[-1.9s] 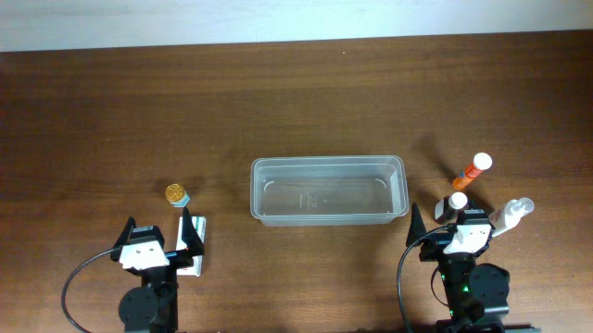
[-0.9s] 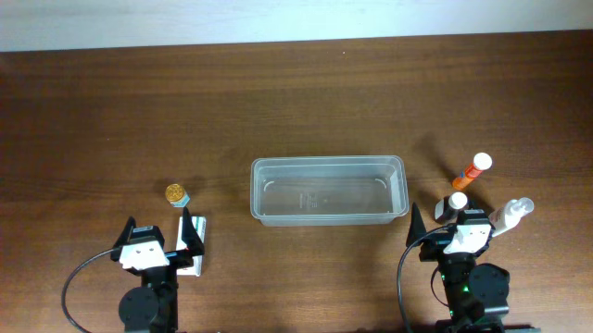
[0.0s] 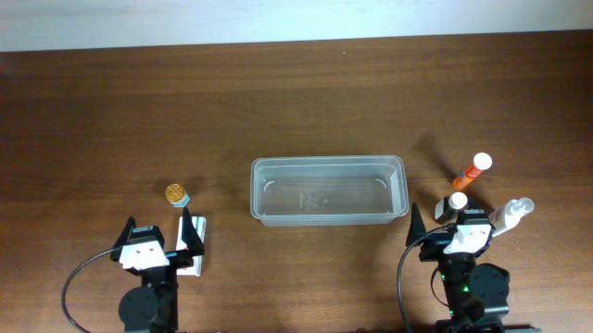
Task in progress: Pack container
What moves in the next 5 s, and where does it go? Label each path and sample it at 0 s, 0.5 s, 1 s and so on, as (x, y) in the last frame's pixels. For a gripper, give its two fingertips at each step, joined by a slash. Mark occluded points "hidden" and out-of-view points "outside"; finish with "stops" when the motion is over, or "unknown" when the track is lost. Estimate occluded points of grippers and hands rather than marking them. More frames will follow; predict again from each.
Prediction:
dark bottle with white cap: (450, 207) (450, 207) (450, 207) (450, 207) (450, 207) (450, 207) (450, 207) (450, 209) (450, 212) (439, 197) (409, 175)
robot's left gripper: (130, 220)/(180, 210) (129, 222)/(181, 213) (129, 203)/(182, 194) (138, 208)/(189, 200) stops
robot's right gripper: (416, 205)/(463, 203) (420, 206)/(468, 206) (427, 184)/(479, 185) (435, 186)/(481, 198) (425, 199)/(465, 211) (441, 203)/(461, 210) (444, 205)/(458, 210) (444, 203)/(458, 208) (449, 206)/(454, 207) (439, 202)/(445, 203) (409, 174)/(415, 173)

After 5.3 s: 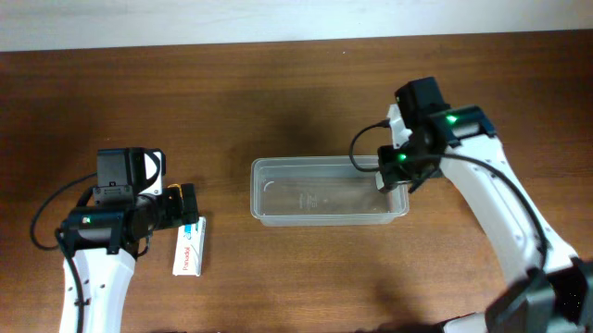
dark bottle with white cap: (387, 179) (389, 185) (391, 188) (391, 188) (391, 188) (391, 188) (391, 188) (391, 188) (391, 188) (394, 189) (397, 190)
orange tube with white cap: hidden hidden (472, 171) (472, 171) (472, 171) (470, 177) (450, 184) (412, 192) (401, 200) (402, 203) (404, 204)
robot's right gripper: (387, 176)/(392, 175) (381, 183)/(392, 182) (405, 132)/(444, 132) (472, 154)/(511, 169) (467, 164)/(483, 170) (468, 171)/(475, 174) (452, 186)/(461, 186) (413, 191)/(421, 190) (401, 201)/(409, 201) (392, 208)/(404, 207) (403, 178)/(434, 177)

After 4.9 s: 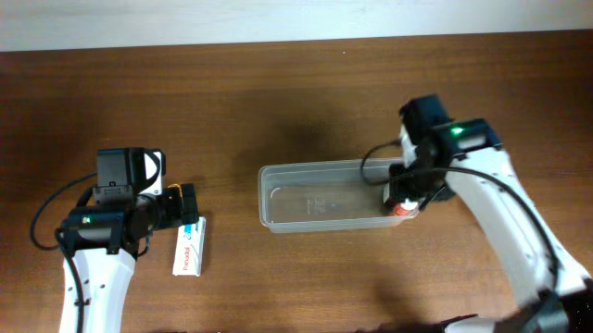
white bottle with clear cap: (509, 216) (509, 216) (509, 216) (507, 216) (500, 218) (452, 179) (407, 166) (386, 174) (381, 179) stops
robot's right gripper: (396, 196)/(419, 195) (494, 161)/(533, 181) (496, 196)/(529, 219) (502, 203)/(516, 212) (503, 206)/(509, 210) (472, 159)/(480, 161) (396, 161)/(403, 161) (385, 164)/(392, 164) (378, 172)/(385, 172) (373, 168)/(396, 167) (462, 148)/(506, 161)

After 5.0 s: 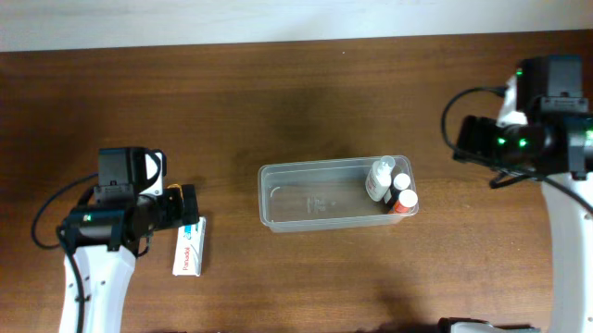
white Panadol box: (190, 246) (190, 246) (190, 247) (187, 235) (217, 197) (292, 179) (309, 198) stops
robot's left gripper: (139, 210)/(189, 201) (159, 241)/(203, 232) (175, 250)/(201, 245) (181, 252)/(194, 249) (190, 171)/(205, 170) (304, 168)/(310, 174) (293, 174)/(317, 203) (165, 150)/(216, 157) (160, 193)/(202, 185) (178, 200)/(196, 196) (180, 187)/(198, 183)
robot's right gripper: (459, 146)/(503, 158) (463, 160)/(506, 173) stops

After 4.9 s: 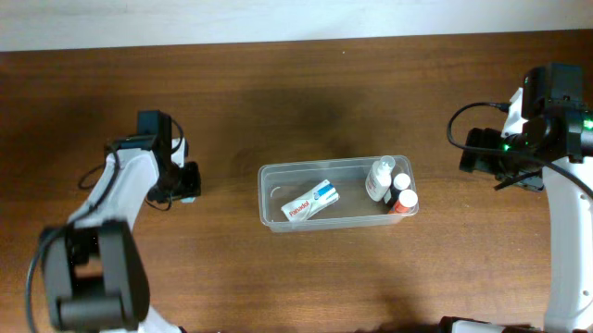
small jar with gold lid: (185, 191) hidden hidden (271, 191) stops
robot's left gripper: (178, 194)/(196, 190) (265, 166)/(284, 173) (278, 186)/(295, 193) (259, 161)/(299, 176) (157, 130)/(209, 122) (127, 167)/(181, 154) (121, 235)/(176, 221) (129, 268)/(182, 253) stops
robot's right gripper: (463, 160)/(506, 173) (463, 160)/(506, 173) (463, 161)/(505, 173) (463, 160)/(506, 172) (452, 137)/(500, 145) (461, 163)/(515, 169) (443, 236)/(496, 240) (443, 236)/(496, 240) (415, 214)/(466, 199) (417, 203)/(466, 197) (422, 202)/(472, 199)

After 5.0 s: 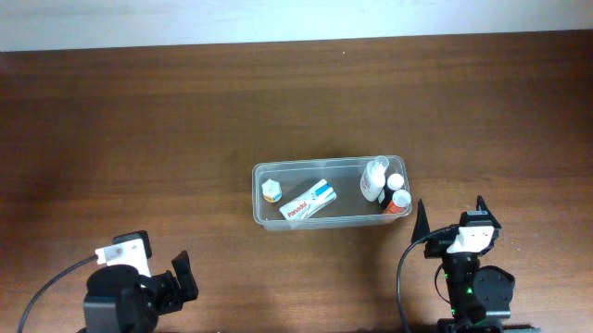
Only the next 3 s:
robot's left gripper: (129, 269)/(183, 254) (129, 269)/(183, 254) (126, 271)/(180, 256) (136, 227)/(187, 218) (151, 214)/(201, 213) stops

